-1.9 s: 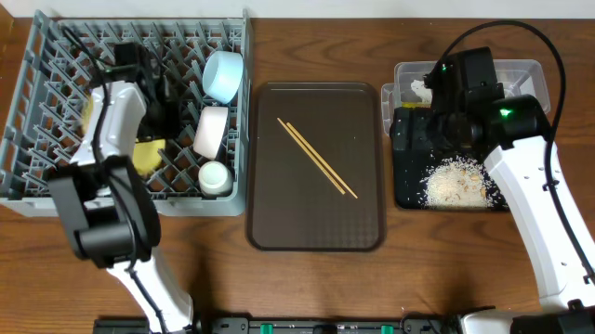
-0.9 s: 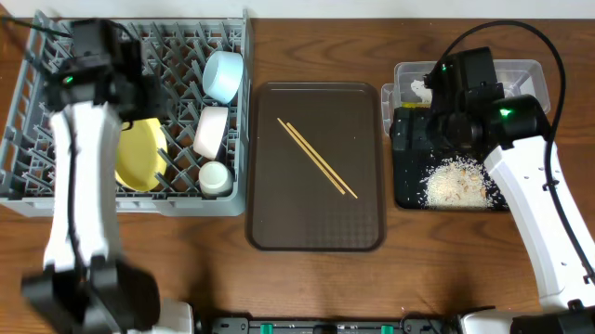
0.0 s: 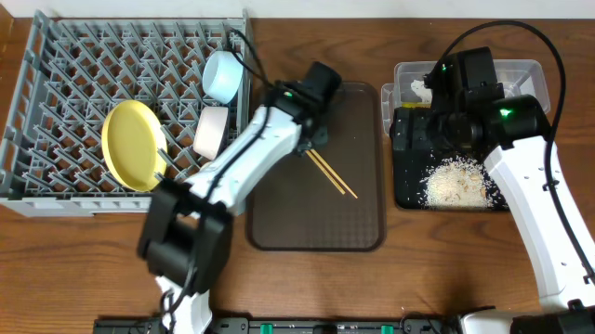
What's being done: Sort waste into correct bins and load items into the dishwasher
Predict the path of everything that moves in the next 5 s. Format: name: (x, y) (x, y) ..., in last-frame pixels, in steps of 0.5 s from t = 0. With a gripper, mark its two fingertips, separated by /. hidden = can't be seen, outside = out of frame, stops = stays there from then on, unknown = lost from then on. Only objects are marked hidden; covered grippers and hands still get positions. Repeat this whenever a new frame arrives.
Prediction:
wooden chopstick: (311, 156) (311, 156) (311, 156) (311, 156) (311, 157) (312, 160) (314, 156) hidden hidden hidden (178, 136)
robot's left gripper: (293, 142)/(311, 137) (295, 152)/(311, 145) (300, 158)/(313, 149) (300, 164)/(313, 154) (311, 158)/(312, 156) (313, 160)/(315, 159) (295, 134)/(297, 134) (171, 104)/(173, 104) (157, 110)/(172, 114) (201, 92)/(215, 93) (294, 122)/(329, 119)

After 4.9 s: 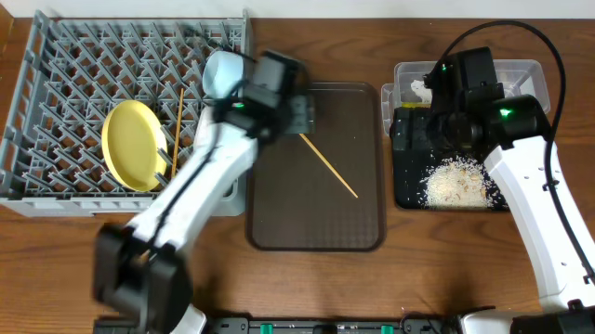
wooden chopstick: (323, 160) (323, 160) (323, 160) (323, 160) (323, 160) (323, 160) (324, 160) (325, 162) (325, 164) (286, 145) (203, 129)
robot's left gripper: (278, 111)/(310, 111) (299, 129)/(334, 120) (314, 143)/(337, 133) (310, 154)/(325, 145) (314, 159)/(326, 153) (297, 141)/(310, 136) (307, 155)/(319, 150) (312, 155)/(322, 150) (322, 157)/(323, 156) (288, 129)/(290, 129) (200, 97)/(203, 97)

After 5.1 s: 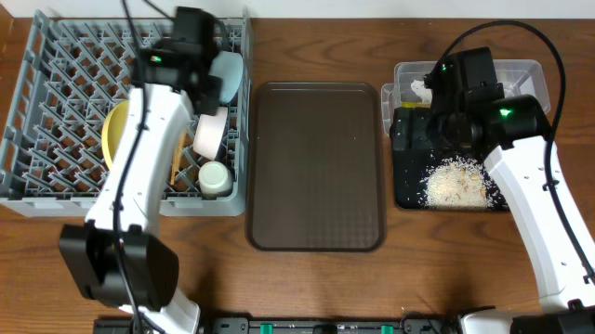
wooden chopstick: (184, 126) (169, 129) (192, 143) stops
robot's left gripper: (183, 98)/(186, 98) (170, 107)/(172, 107) (161, 104)/(180, 106) (121, 101)/(172, 87) (135, 114)/(185, 100) (133, 115)/(188, 100) (133, 115)/(188, 100) (133, 115)/(188, 100) (133, 115)/(188, 100) (133, 115)/(188, 100) (125, 113)/(182, 98)
robot's right gripper: (392, 132)/(440, 136) (392, 132)/(440, 136) (392, 132)/(440, 136) (392, 132)/(440, 136) (392, 132)/(440, 136) (404, 128)/(456, 130) (429, 143)/(486, 132) (417, 195)/(467, 184) stops

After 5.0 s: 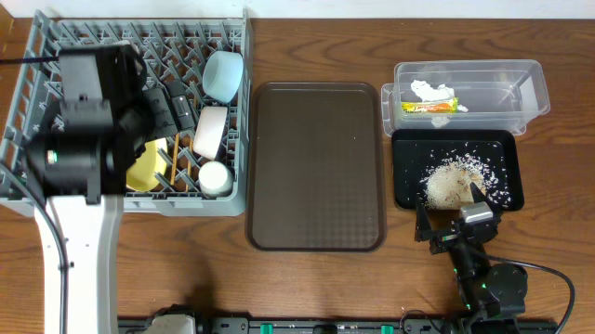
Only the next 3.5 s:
robot's left gripper: (125, 113)/(182, 98) (128, 150)/(184, 140) (142, 178)/(195, 171) (162, 189)/(212, 189) stops

